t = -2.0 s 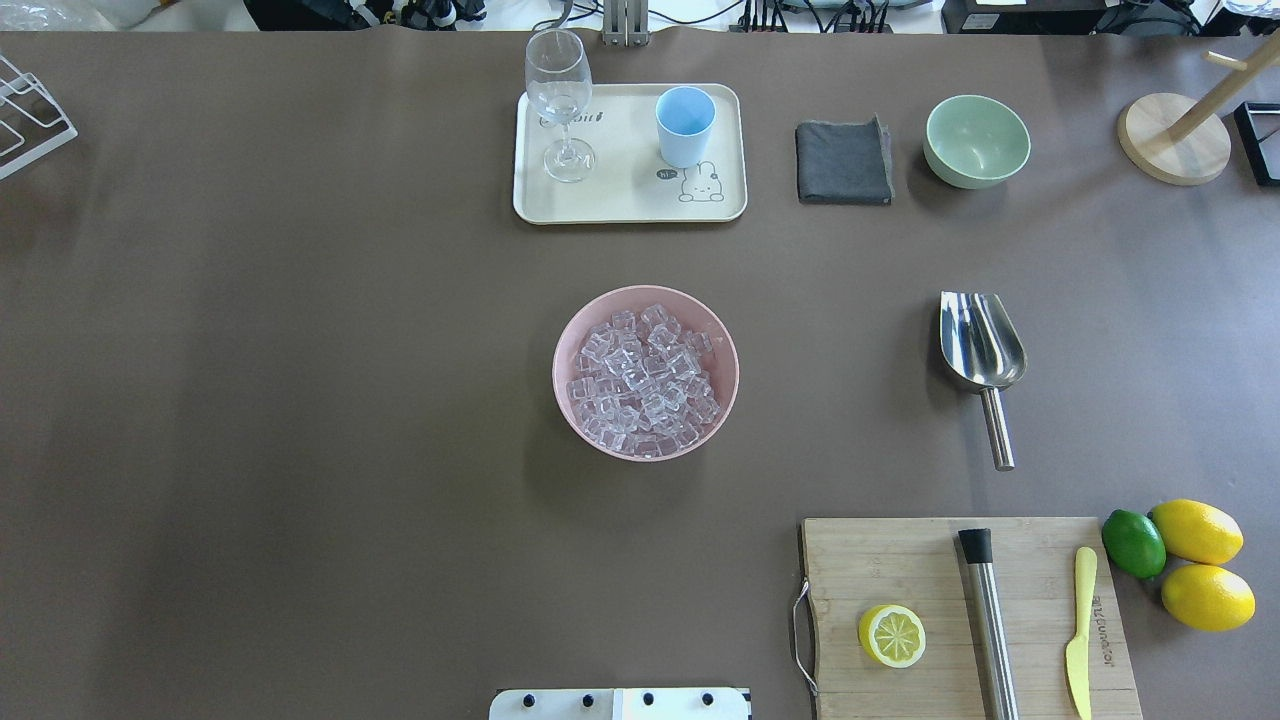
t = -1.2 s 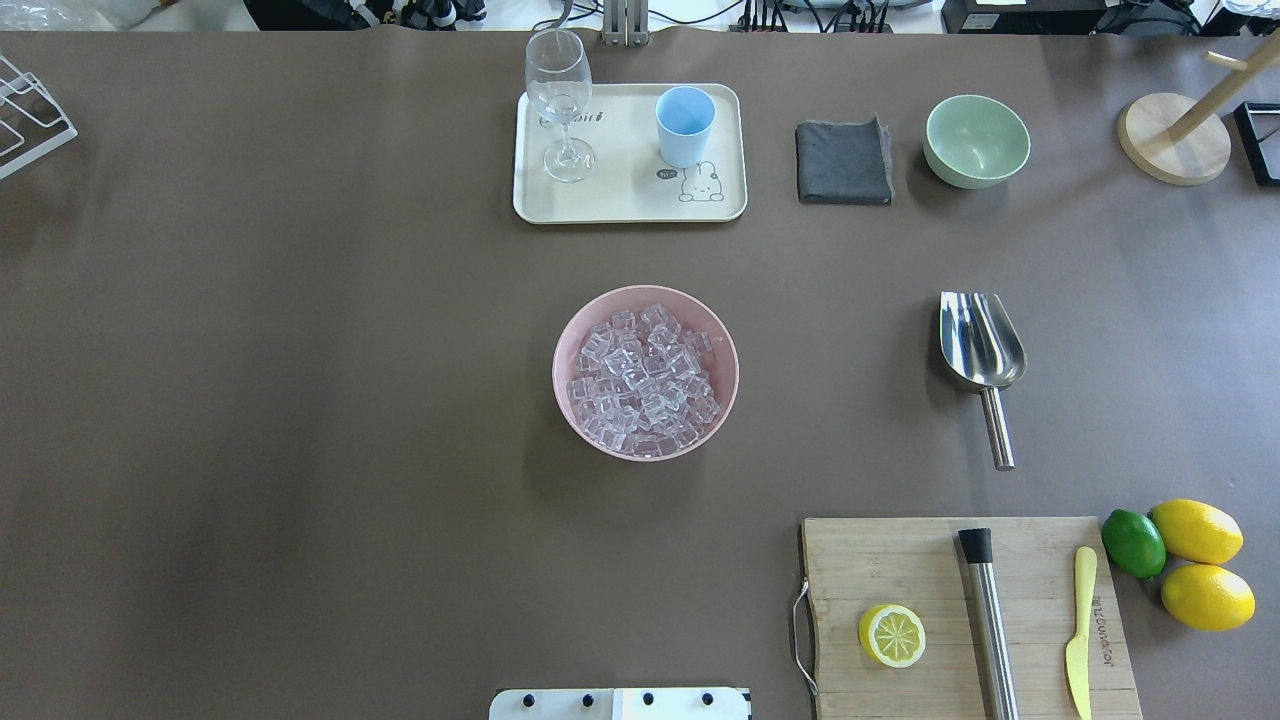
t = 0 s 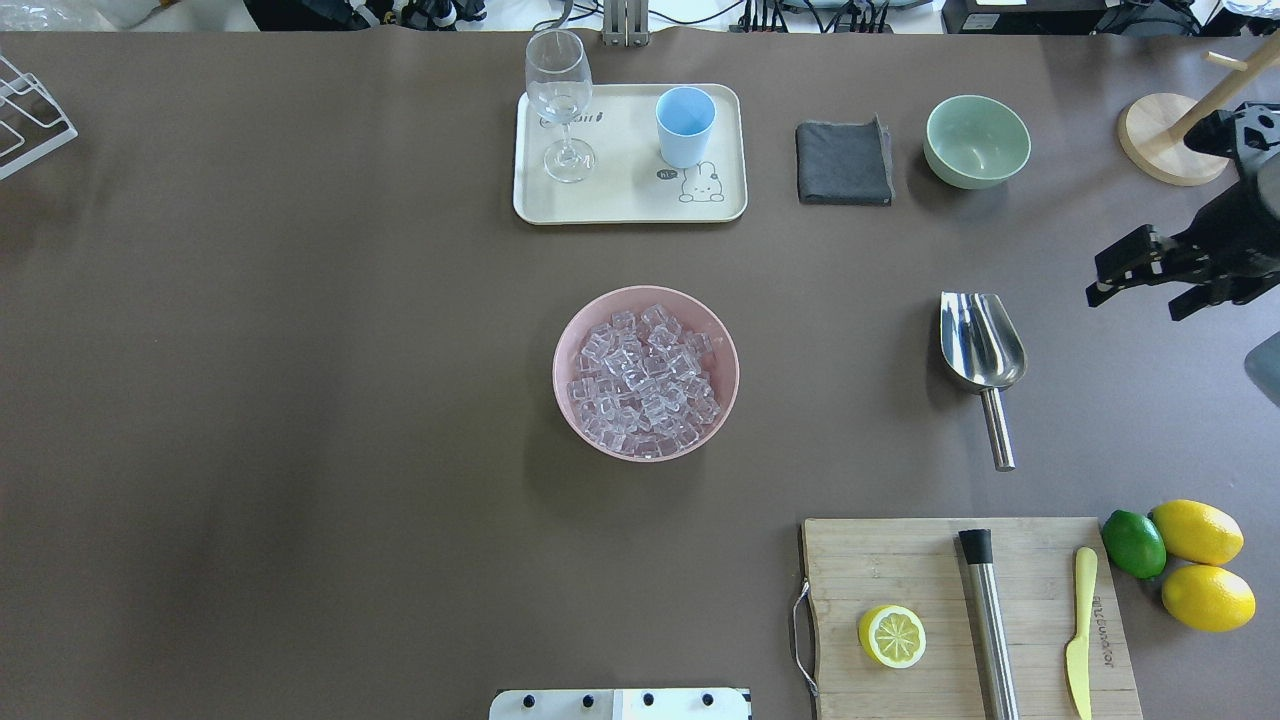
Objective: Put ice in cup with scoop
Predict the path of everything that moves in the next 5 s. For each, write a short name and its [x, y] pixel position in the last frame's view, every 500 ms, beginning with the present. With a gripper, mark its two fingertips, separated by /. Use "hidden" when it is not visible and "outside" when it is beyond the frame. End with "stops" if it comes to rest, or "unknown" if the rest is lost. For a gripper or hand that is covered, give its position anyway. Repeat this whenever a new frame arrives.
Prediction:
metal ice scoop: [982, 360] [982, 360] [982, 360] [982, 360] [982, 360] [982, 360] [994, 350] [1035, 312] [1082, 268] [1118, 234] [1136, 204]
robot's left gripper: outside outside outside [31, 262]/[76, 292] [221, 265]/[249, 320] [351, 314]/[371, 381] [420, 345]/[435, 415] [443, 355]/[454, 427] [447, 387]/[456, 459] [471, 390]/[486, 456] [512, 359]/[523, 429]
robot's right gripper: [1090, 303]/[1167, 314] [1009, 353]/[1085, 371] [979, 415]/[1057, 430] [967, 445]/[1045, 456] [949, 439]/[1025, 449] [958, 438]/[1004, 445] [981, 429]/[999, 432] [1004, 393]/[1023, 395] [1085, 346]/[1105, 345] [1121, 323]/[1140, 322] [1135, 289]/[1156, 289]

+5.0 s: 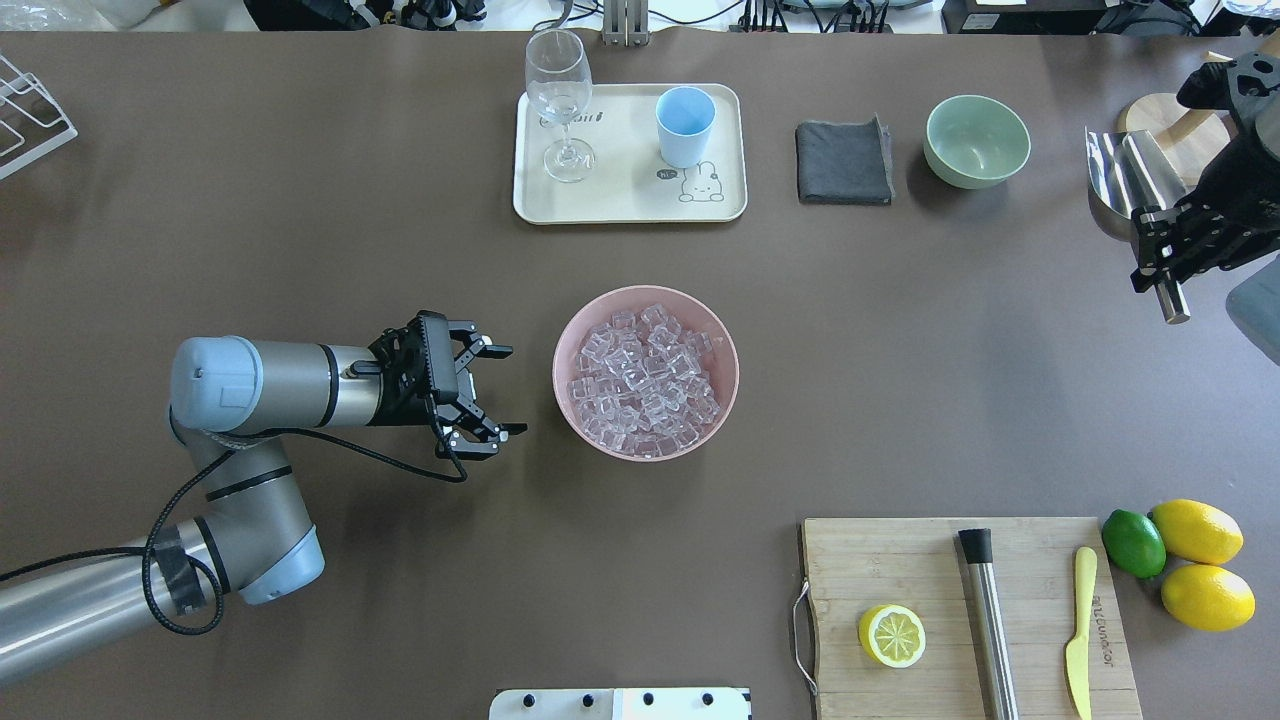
metal ice scoop: [1136, 204] [1142, 200] [1142, 191] [1142, 181] [1141, 172] [1122, 161] [1040, 144] [951, 168] [893, 231] [890, 284] [849, 299]
robot's left gripper: [508, 360]/[520, 429] [536, 359]/[543, 430] [546, 353]/[555, 423] [561, 348]/[572, 417] [573, 354]/[585, 423] [584, 382]/[596, 451] stops
robot's right gripper: [1134, 290]/[1155, 290] [1142, 285]/[1164, 285] [1167, 276]/[1187, 274] [1162, 274]/[1182, 273] [1150, 258]/[1170, 257] [1146, 252]/[1165, 250] [1093, 217]/[1112, 214] [993, 259]/[1006, 248] [969, 295]/[976, 279] [1008, 319]/[1008, 299] [965, 311]/[963, 291]

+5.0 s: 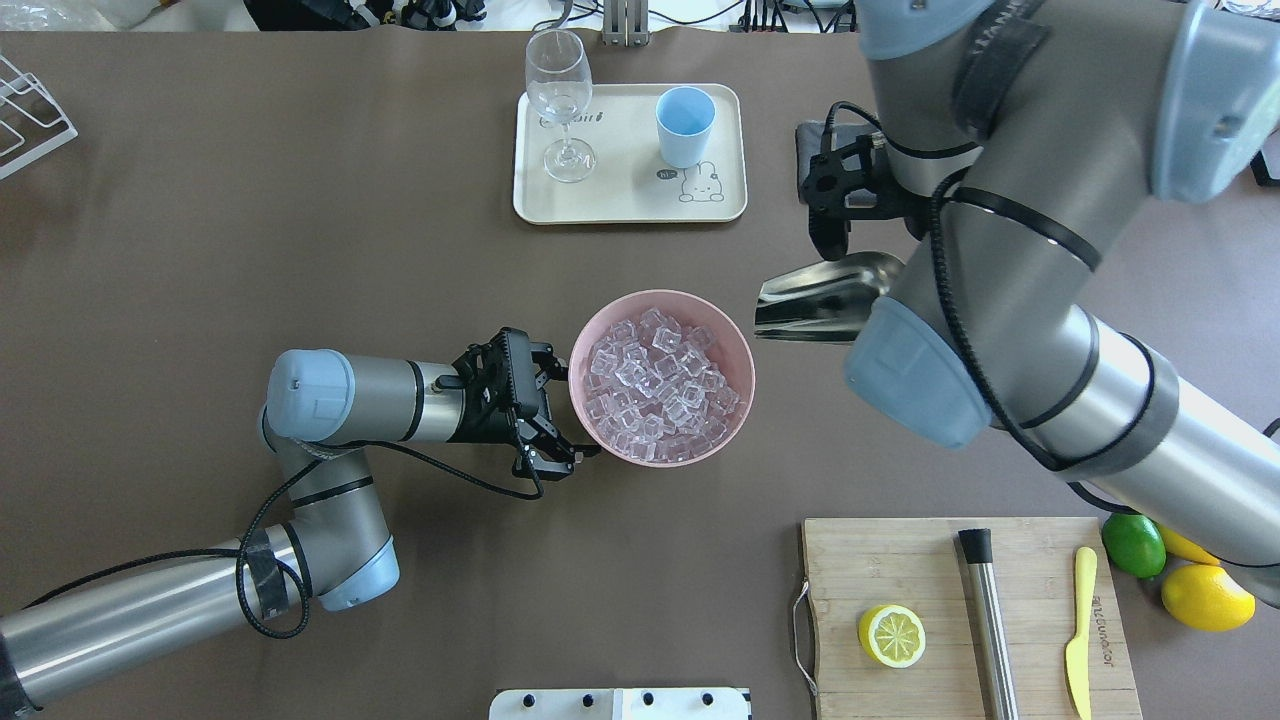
metal ice scoop: [852, 298] [816, 310] [789, 330] [780, 344] [774, 347] [755, 353] [727, 357] [707, 361] [702, 363] stops
robot's right gripper: [970, 313]/[968, 293] [918, 304]/[915, 286] [893, 315]/[891, 296] [887, 330]/[884, 311] [887, 332]/[884, 314] [866, 339]/[864, 321] [833, 347]/[832, 329] [809, 347]/[807, 329] [785, 352]/[785, 334] [786, 356]/[785, 338] [798, 362]/[797, 344]

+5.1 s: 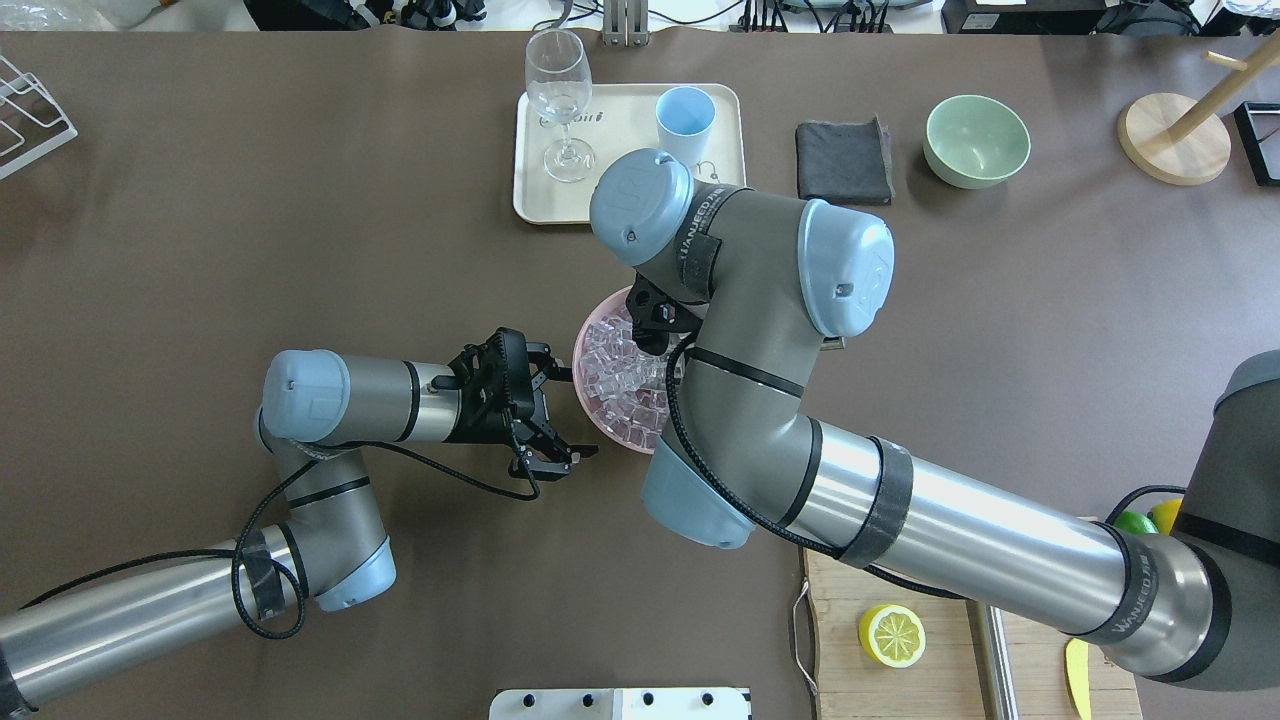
metal ice scoop: [700, 368] [709, 372] [719, 379] [715, 376] [700, 368] [698, 340] [696, 311] [696, 281] [769, 228] [816, 175] [822, 147]
robot's right gripper: [799, 363]/[799, 345] [794, 374]/[794, 356] [809, 388]/[809, 370] [800, 393]/[801, 375] [784, 396]/[786, 377] [772, 393]/[775, 375] [757, 378]/[763, 360] [771, 351]/[780, 334] [862, 296]/[874, 283] [879, 237]/[893, 229] [863, 210]/[878, 201]

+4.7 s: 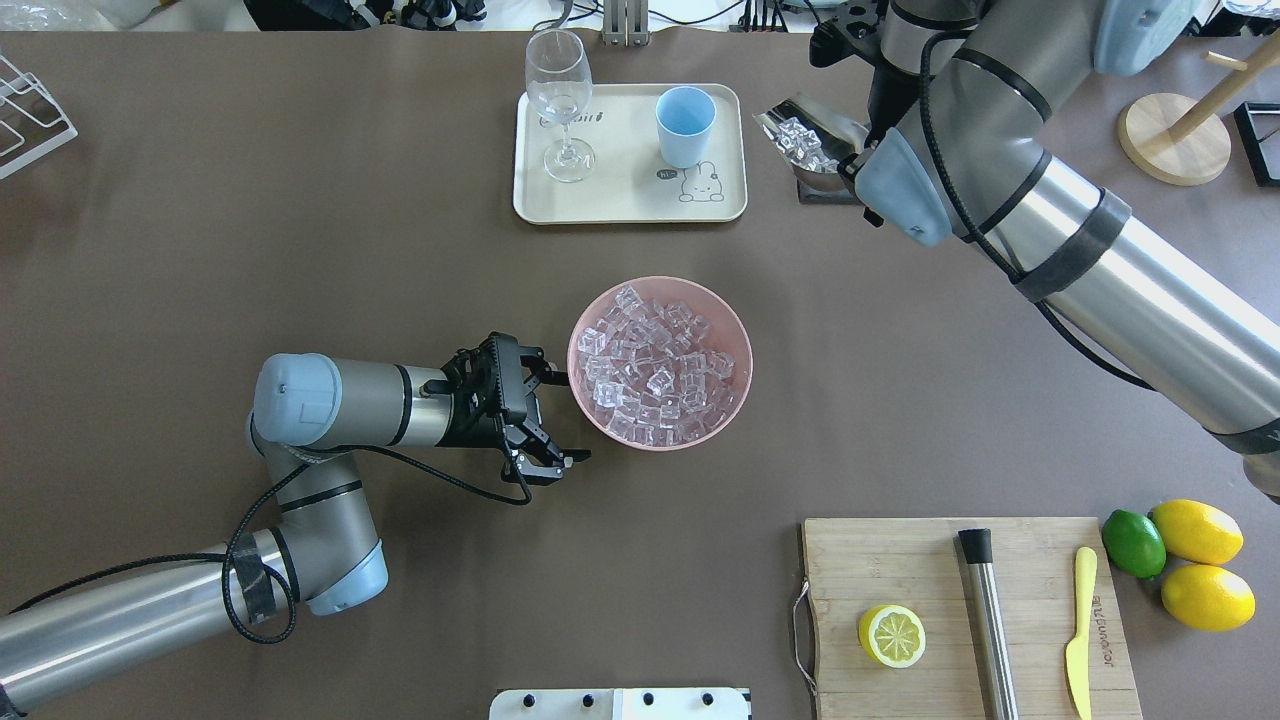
metal ice scoop: [834, 154] [815, 142] [792, 140] [769, 143] [762, 143] [759, 141] [756, 135] [753, 128] [750, 120] [767, 99] [784, 76]
robot's left gripper: [576, 386]/[587, 456] [570, 387]/[580, 457] [564, 387]/[574, 457] [519, 357]/[526, 427] [459, 320]/[468, 384] [431, 286]/[445, 348] [420, 281]/[436, 341] [387, 265]/[408, 321] [265, 218]/[298, 263] [126, 214]/[179, 242] outside/[58, 226]
robot's right gripper: [871, 224]/[885, 215] [854, 204]/[870, 195] [836, 198]/[852, 189] [796, 225]/[811, 216] [799, 224]/[814, 214] [808, 206]/[823, 196] [803, 190]/[818, 181] [796, 180]/[811, 171] [791, 164]/[806, 154] [789, 151]/[804, 140] [819, 125]/[835, 115]

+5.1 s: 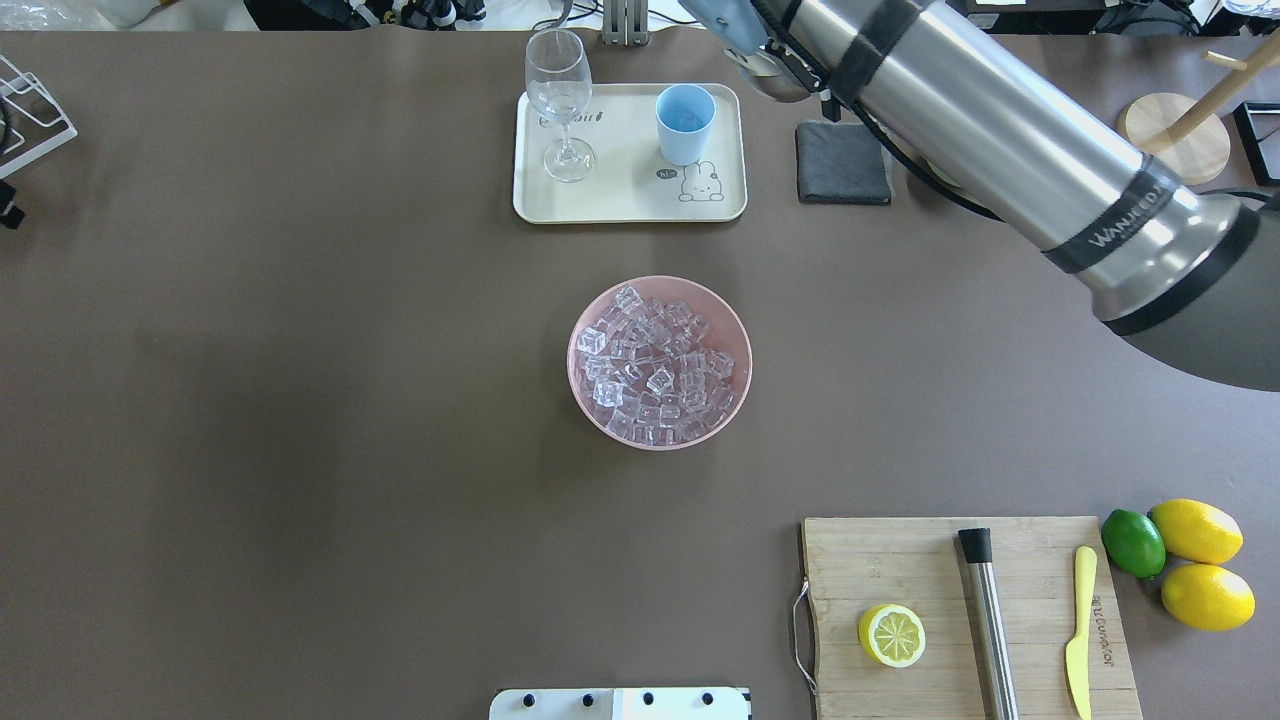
metal ice scoop: [788, 72] [887, 117] [909, 191] [925, 267] [942, 344] [949, 351] stops
robot's left gripper: outside/[28, 226] outside outside outside outside outside outside stops
robot's right gripper: [832, 124]/[848, 115] [910, 189]/[930, 184] [1004, 301]/[1025, 298] [981, 376]/[1000, 375] [947, 417]/[966, 416] [951, 428]/[969, 427] [931, 404]/[995, 403] [997, 282]/[1076, 282] [1197, 209]/outside outside outside

